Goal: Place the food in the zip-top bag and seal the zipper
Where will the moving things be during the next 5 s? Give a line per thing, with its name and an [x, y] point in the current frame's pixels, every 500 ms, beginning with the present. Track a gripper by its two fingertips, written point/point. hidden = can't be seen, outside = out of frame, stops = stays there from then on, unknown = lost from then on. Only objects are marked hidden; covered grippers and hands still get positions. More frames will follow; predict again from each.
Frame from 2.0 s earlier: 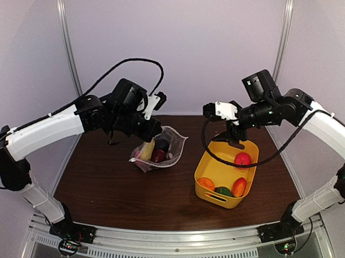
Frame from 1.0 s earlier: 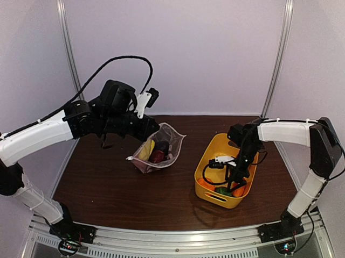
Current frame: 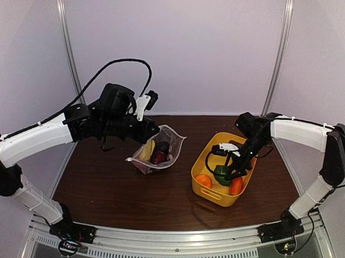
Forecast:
clear zip-top bag: [158, 150] [160, 150] [162, 150] [164, 151] [164, 153] stops
green bell pepper: [223, 175] [204, 160] [186, 146] [177, 137] [174, 143] [167, 162] stops
yellow corn cob: [147, 151] [148, 151] [150, 151] [154, 156] stops
small red fruit: [140, 162] [141, 162] [143, 164] [147, 169] stops
dark red fruit: [158, 157] [161, 157] [164, 158] [166, 159] [166, 161] hidden hidden hidden hidden hidden hidden
dark purple eggplant: [162, 147] [164, 148] [166, 148] [168, 150] stops
robot's left gripper: [158, 130]/[158, 130] [164, 131]/[164, 131] [170, 128]/[170, 128] [169, 125]/[169, 125] [167, 125]/[167, 125] [167, 126]/[167, 126] [167, 128]/[167, 128] [167, 128]/[167, 128] [167, 128]/[167, 128] [167, 128]/[167, 128] [167, 130]/[167, 130]
robot's right gripper: [227, 179]/[226, 169] [221, 147]/[219, 133] [191, 155]/[187, 140] [180, 145]/[181, 130] [178, 150]/[180, 131] [187, 145]/[188, 123] [220, 159]/[223, 144] [217, 173]/[220, 162] [211, 179]/[213, 171] [202, 177]/[206, 169] [202, 181]/[206, 173]

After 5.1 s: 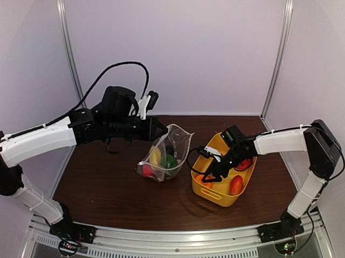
orange fruit: [203, 182] [203, 182] [204, 182] [210, 176] [217, 139] [195, 127] [177, 144] [177, 148] [174, 160] stops
robot's right gripper: [203, 181]/[206, 173] [203, 182]/[206, 175] [205, 179]/[207, 175] [212, 171]/[213, 168] [220, 141]/[222, 136] [200, 121]/[201, 116] [179, 138]/[181, 132] [178, 144]/[179, 136] [181, 144]/[184, 130] [211, 134]/[216, 122] [227, 144]/[232, 134]

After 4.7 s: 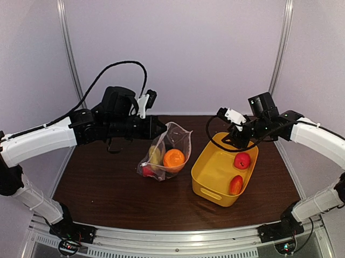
red apple: [242, 161] [242, 161] [242, 161] [242, 161] [241, 161] [241, 159] [236, 146] [218, 136] [196, 143] [182, 153] [178, 160]
robot's left gripper: [166, 128]/[166, 128] [166, 129]/[166, 129] [167, 132]/[167, 132] [167, 133]/[167, 133] [168, 133]/[168, 133] [168, 134]/[168, 134] [168, 134]/[168, 134] [170, 136]/[170, 136] [171, 135]/[171, 135] [172, 133]/[172, 133] [168, 129]/[168, 129]
robot's right gripper: [223, 141]/[228, 130] [231, 153]/[236, 143] [235, 159]/[240, 148] [238, 162]/[245, 151] [240, 163]/[247, 153] [240, 160]/[245, 153] [240, 147]/[245, 141] [223, 131]/[226, 121] [200, 145]/[199, 133] [185, 150]/[186, 138] [191, 151]/[191, 134]

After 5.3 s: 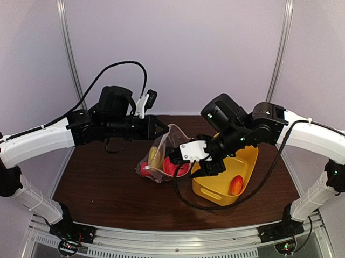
green bell pepper: hidden hidden hidden [186, 171] [178, 166] [178, 166] [180, 165] [181, 167] stops
orange fruit: [173, 162] hidden hidden [171, 166] [163, 163] [162, 159] [162, 159] [164, 159] stops
red apple: [176, 166] [174, 164] [171, 163] [156, 160] [148, 164] [151, 167] stops
yellow corn cob: [154, 158] [154, 158] [153, 159] [157, 183] [149, 176] hidden [149, 176] stops
small red fruit: [146, 169] [145, 169] [146, 171] [158, 198] [149, 186] [147, 182] [150, 186] [150, 187] stops
dark red fruit: hidden hidden hidden [173, 187] [165, 181] [163, 177] [164, 180] [165, 181] stops
robot's left gripper: [168, 130]/[168, 130] [168, 129]/[168, 129] [168, 130]/[168, 130] [160, 116]/[160, 116] [155, 116]/[157, 116] [102, 114]/[112, 119] [115, 146]/[121, 156] [130, 147]/[135, 156] [130, 136]/[137, 143] [137, 137]/[141, 141] [137, 136]/[139, 139]
robot's right gripper: [190, 177]/[185, 159] [192, 181]/[187, 168] [185, 171]/[185, 171] [177, 142]/[177, 142] [171, 149]/[171, 149] [172, 143]/[172, 143] [173, 137]/[173, 137] stops

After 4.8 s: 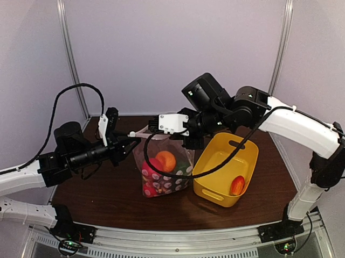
clear zip-top bag: [164, 157] [164, 156] [164, 156] [167, 158] [168, 161] [168, 162] [166, 162] [161, 162] [154, 163] stops
green bell pepper: [182, 168] [182, 168] [182, 168] [183, 169] [182, 171] [182, 171] [181, 172] [175, 175] [170, 175] stops
orange fruit: [165, 161] [165, 161] [165, 161] [165, 162] [164, 163] [163, 164] [162, 164] [158, 165] [153, 165] stops
red apple: [153, 169] [154, 168] [154, 168] [154, 172] [154, 175] [155, 175] [153, 176] [145, 175] [137, 173] stops
small red fruit: [151, 189] [151, 189] [151, 189] [152, 192] [153, 195] [154, 196] [152, 195] [142, 194] [134, 194] stops
dark red fruit: [165, 183] [166, 183] [166, 183] [166, 185] [167, 188] [167, 188] [165, 188] [157, 188] [150, 188] stops
robot's left gripper: [137, 136]/[140, 139] [136, 135]/[139, 138] [140, 138]/[142, 140] [143, 141]/[143, 141] [149, 145]/[149, 145] [150, 146]/[150, 146] [149, 146]/[149, 146] [142, 142]/[142, 142] [127, 138]/[127, 138] [122, 140]/[122, 140] [121, 140]/[121, 140]
robot's right gripper: [172, 137]/[172, 137] [175, 132]/[175, 132] [175, 132]/[175, 132] [169, 135]/[170, 124] [151, 148]/[150, 132] [147, 148]/[146, 138] [146, 142]/[146, 140] [146, 134]/[146, 132] [153, 129]/[153, 127] [170, 127]/[170, 126] [183, 125]/[183, 124]

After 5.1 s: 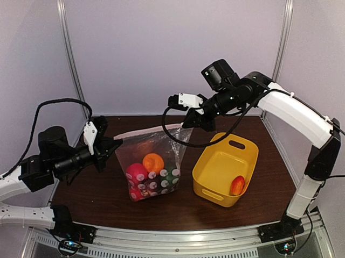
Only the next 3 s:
clear zip-top bag: [154, 160] [154, 160] [154, 161] [152, 113] [162, 144] [160, 164] [159, 167]
green bell pepper: [170, 175] [170, 175] [167, 171] [156, 128] [163, 148] [165, 160] [164, 161]
orange fruit: [153, 163] [154, 163] [151, 162] [146, 113] [155, 140] [159, 166] [158, 171]
red apple: [137, 174] [137, 174] [137, 170] [133, 117] [144, 152] [144, 169] [144, 171]
small red fruit: [137, 193] [137, 193] [136, 193] [122, 130] hidden [134, 156] [134, 156]
dark red fruit: [153, 187] [153, 187] [151, 186] [139, 132] hidden [149, 158] [149, 158]
robot's left gripper: [121, 140]/[121, 140] [121, 141]/[121, 141] [130, 134]/[130, 134] [142, 90]/[142, 90] [147, 145]/[147, 145] [128, 136]/[138, 148] [102, 105]/[123, 113]
robot's right gripper: [185, 125]/[185, 124] [191, 125]/[191, 124] [205, 120]/[207, 110] [245, 116]/[251, 108] [248, 127]/[254, 119] [254, 126]/[267, 115] [271, 113]/[290, 110]

